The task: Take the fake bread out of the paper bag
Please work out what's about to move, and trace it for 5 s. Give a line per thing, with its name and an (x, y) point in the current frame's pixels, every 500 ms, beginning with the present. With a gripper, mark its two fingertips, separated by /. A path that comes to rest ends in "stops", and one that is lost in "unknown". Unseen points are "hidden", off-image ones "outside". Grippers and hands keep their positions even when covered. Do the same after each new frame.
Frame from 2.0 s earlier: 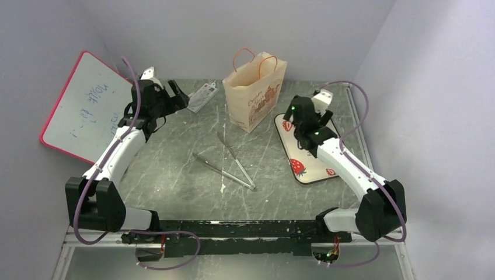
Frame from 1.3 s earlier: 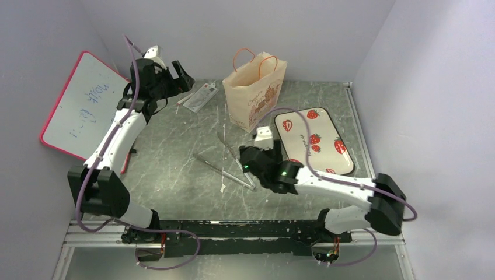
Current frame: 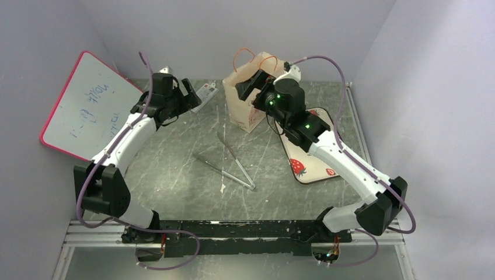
metal tongs: (229, 164) (229, 164) (229, 164) (229, 164) (229, 164) (229, 164) (229, 164) (229, 164) (234, 166) (240, 172) (242, 173)
robot's left gripper: (183, 110)/(201, 101) (180, 109)/(199, 100) (180, 109)/(199, 100) (182, 105)/(201, 97) (188, 102)/(207, 96) (189, 91)/(208, 86) (188, 88)/(206, 83) (189, 81)/(207, 77) (197, 61)/(212, 60) (218, 62)/(231, 69) (226, 66)/(239, 74)
robot's right gripper: (237, 85)/(256, 94) (229, 71)/(244, 79) (225, 74)/(242, 80) (232, 131)/(254, 128) (236, 174)/(254, 161) (236, 177)/(252, 163) (232, 180)/(248, 165) (228, 176)/(240, 165) (236, 177)/(244, 170) (241, 182)/(250, 176) (242, 182)/(251, 177)

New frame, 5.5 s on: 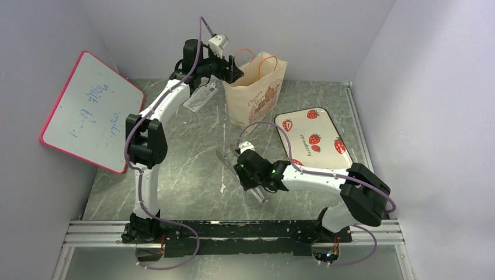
paper bag with orange handles: (254, 92) (249, 91) (234, 90) (207, 85) (196, 114) (207, 123) (204, 128) (201, 131) stops
metal tongs: (244, 174) (247, 174) (251, 175) (256, 174) (260, 173) (266, 167) (271, 161) (270, 158) (256, 164) (245, 161) (238, 157)
ring-shaped fake bread: hidden hidden (225, 94) (200, 94) (186, 121) hidden hidden hidden hidden hidden hidden
long orange fake bread: hidden hidden (235, 87) (210, 81) (198, 114) hidden hidden hidden hidden hidden hidden
robot's left gripper: (233, 66)/(246, 75) (243, 74)/(243, 74) (221, 72)/(222, 73) (191, 67)/(192, 67) (172, 86)/(173, 86) (201, 104)/(202, 104) (207, 117)/(207, 118) (204, 127)/(204, 127) (205, 126)/(206, 127) stops
robot's right gripper: (242, 182)/(251, 177) (245, 182)/(253, 178) (251, 180)/(259, 176) (255, 180)/(263, 176) (258, 180)/(266, 176) (265, 171)/(272, 169) (274, 166)/(282, 164) (268, 161)/(277, 159) (256, 170)/(264, 167) (241, 170)/(249, 167) (235, 160)/(243, 160)

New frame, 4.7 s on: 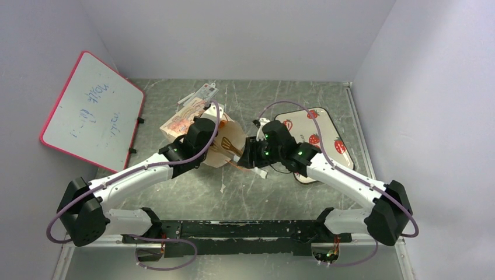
metal tongs: (241, 158) (237, 157) (233, 158) (230, 158) (237, 156) (251, 155) (268, 143) (288, 144) (297, 153) (294, 163) (294, 163)
ring-shaped fake bread: hidden hidden hidden hidden hidden (230, 138) (251, 121) (279, 120) (295, 129) (297, 137) (297, 137)
round yellow fake bread: hidden hidden hidden hidden hidden (213, 145) hidden (201, 138) stops
robot's left gripper: (207, 124)/(207, 124) (209, 125)/(210, 125) (211, 125)/(212, 125) (213, 126)/(214, 127) (210, 123)/(210, 123) (203, 119)/(204, 119) stops
robot's right gripper: (239, 163)/(247, 161) (233, 160)/(243, 160) (230, 160)/(240, 161) (230, 161)/(235, 161) (240, 159)/(243, 159) (251, 160)/(256, 159) (269, 145)/(274, 145) (289, 142)/(295, 143) (291, 149)/(303, 154) (292, 154)/(304, 160) (292, 163)/(306, 170)

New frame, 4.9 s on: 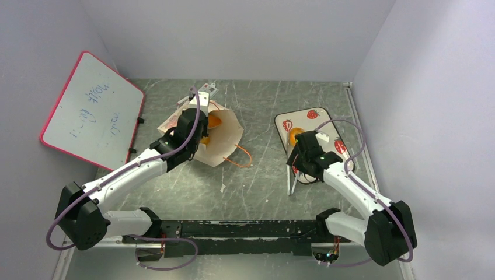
metal tongs: (294, 163) (294, 163) (294, 163) (293, 162) (287, 157) (282, 152) (278, 147) (274, 142) stops
strawberry print tray: (314, 145) (314, 145) (314, 145) (314, 145) (311, 143) (306, 138) (299, 131) (292, 125) stops
ring-shaped fake bread: (297, 137) (297, 137) (297, 138) (297, 138) (295, 135) (289, 130) (282, 125) (276, 120) stops
robot's right gripper: (291, 162)/(305, 168) (294, 163)/(305, 169) (286, 130)/(296, 135) (272, 122)/(281, 125) (276, 120)/(280, 121) (271, 109)/(275, 109) (256, 105)/(259, 105) (249, 107)/(262, 105) (256, 85)/(275, 85) (258, 108)/(277, 110) (258, 130)/(279, 131)

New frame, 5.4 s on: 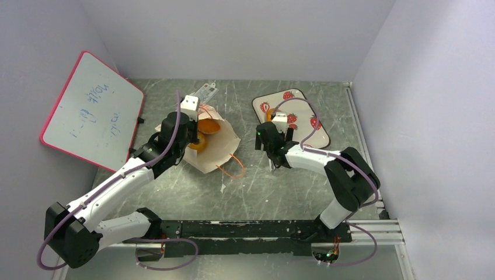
metal tongs: (272, 142) (272, 142) (273, 142) (274, 144) (274, 147) (273, 151) (273, 152) (274, 152) (275, 138) (277, 123) (277, 123)
ring-shaped fake bread: (275, 118) (275, 118) (274, 119) (274, 123) (275, 124) (276, 125) (276, 126) (276, 126) (278, 119) (281, 108) (281, 108)
robot's right gripper: (262, 141)/(282, 143) (266, 148)/(279, 149) (268, 147)/(278, 148) (270, 149)/(282, 150) (270, 147)/(283, 148) (267, 158)/(284, 160) (267, 159)/(282, 161) (268, 161)/(277, 163) (275, 143)/(283, 146) (272, 125)/(281, 128) (271, 128)/(282, 132)

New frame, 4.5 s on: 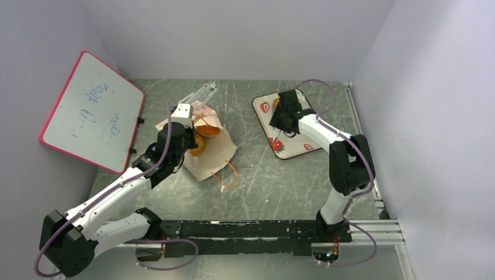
metal tongs: (277, 121) (277, 123) (278, 126) (277, 130) (274, 135) (273, 135) (273, 134) (273, 134) (275, 134) (274, 131) (274, 129)
robot's right gripper: (272, 124)/(281, 128) (271, 128)/(281, 132) (273, 131)/(283, 135) (273, 130)/(284, 135) (275, 137)/(286, 141) (276, 137)/(278, 138) (282, 133)/(283, 134) (277, 139)/(283, 141) (281, 138)/(282, 138) (282, 131)/(282, 132) (284, 131)/(285, 131)

